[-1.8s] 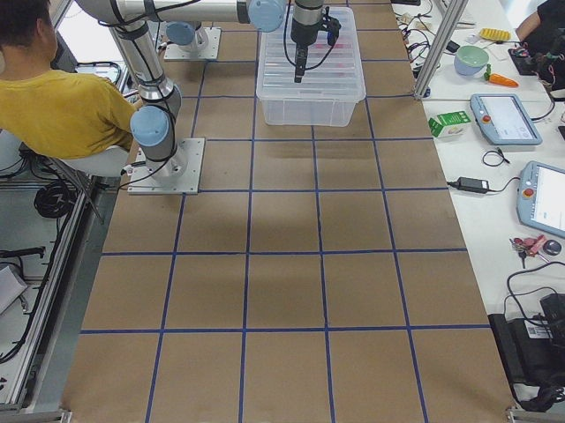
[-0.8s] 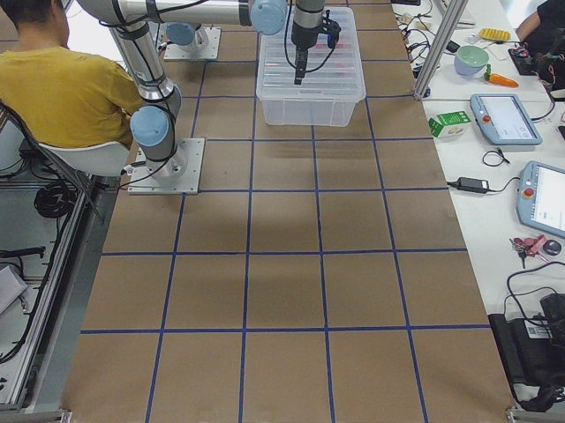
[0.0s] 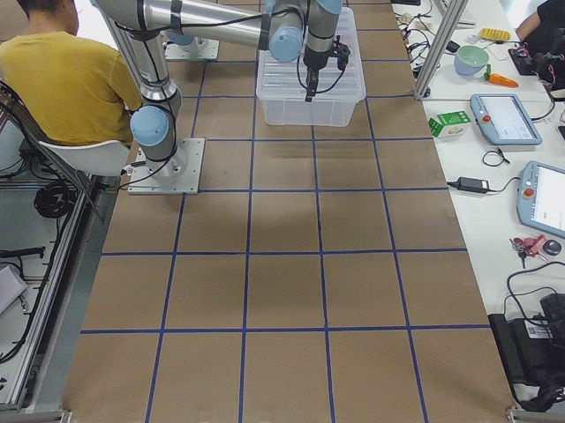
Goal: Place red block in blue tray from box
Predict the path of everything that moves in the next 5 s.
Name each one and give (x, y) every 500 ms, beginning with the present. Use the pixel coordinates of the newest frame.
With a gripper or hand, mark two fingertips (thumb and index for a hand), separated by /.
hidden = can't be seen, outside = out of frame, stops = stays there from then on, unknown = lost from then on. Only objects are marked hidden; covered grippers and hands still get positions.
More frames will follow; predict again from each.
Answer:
clear plastic box lid: (311, 52) (311, 52) (311, 52) (311, 53) (311, 57) (312, 61) (312, 66) (312, 72) (312, 75) stops
robot's right gripper: (309, 83)/(308, 101) (313, 91)/(313, 108) (313, 94)/(313, 112) (313, 98)/(313, 116) (314, 101)/(315, 119) (316, 109)/(317, 128) (317, 115)/(319, 134) (317, 121)/(320, 141) (318, 126)/(321, 145) stops

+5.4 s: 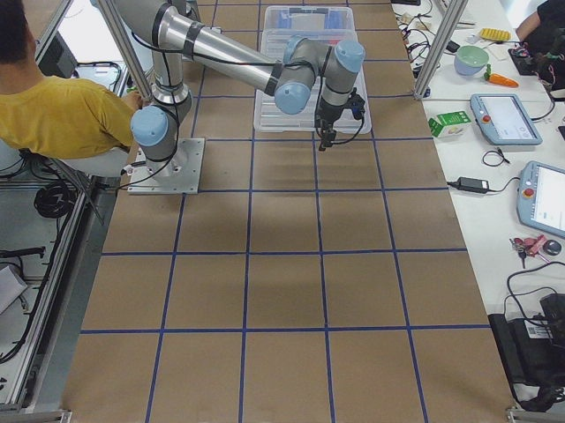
robot's left gripper: outside outside outside outside outside/(303, 8) (306, 17)/(305, 28) (306, 22)/(305, 33) (305, 27)/(305, 38) (304, 32)/(304, 43) (304, 35)/(304, 46) (303, 37)/(304, 48)
robot's right gripper: (317, 130)/(321, 150) (316, 133)/(321, 153) (318, 127)/(322, 146) (311, 102)/(313, 122) (307, 85)/(307, 104) (300, 80)/(300, 98) (297, 82)/(297, 100) (294, 75)/(291, 93) stops

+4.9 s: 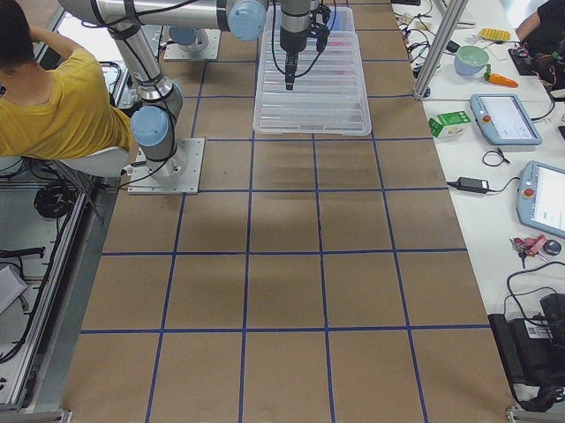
person's hand: outside (19, 47)/(14, 41) outside outside outside outside outside outside outside (8, 27)/(1, 23) (8, 21)/(1, 16)
robot's left gripper: (304, 37)/(304, 48) (302, 41)/(303, 52) (299, 45)/(300, 55) (301, 49)/(301, 52) (307, 34)/(307, 37) (312, 1)/(312, 5) outside (311, 3)/(310, 7) (310, 13)/(309, 16) (313, 1)/(311, 10) outside
robot's right gripper: (292, 72)/(290, 89) (291, 70)/(289, 88) (289, 70)/(287, 88) (289, 71)/(287, 88) (289, 71)/(287, 88) (288, 71)/(287, 88) (289, 71)/(287, 89) (291, 75)/(289, 93) (299, 95)/(296, 112) (311, 118)/(312, 137) (312, 134)/(313, 154)

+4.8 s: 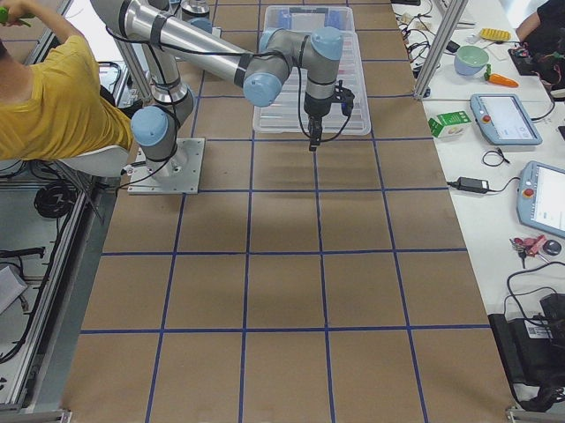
clear plastic box lid: (312, 81) (312, 81) (312, 81) (312, 78) (312, 70) (310, 60) (310, 55) stops
person's hand: (8, 21)/(1, 16) outside outside (10, 43)/(5, 38) (14, 48)/(10, 42) (18, 49)/(13, 43) (17, 47)/(13, 40) (16, 43)/(12, 37) (15, 36)/(10, 30) (13, 31)/(7, 25) (11, 33)/(6, 27)
robot's right gripper: (312, 130)/(313, 150) (314, 138)/(315, 158) (316, 140)/(317, 160) (316, 136)/(318, 156) (317, 127)/(319, 146) (315, 113)/(317, 131) (313, 108)/(316, 126) (311, 105)/(315, 122) (314, 103)/(318, 120) (314, 88)/(319, 105) (306, 76)/(306, 93)

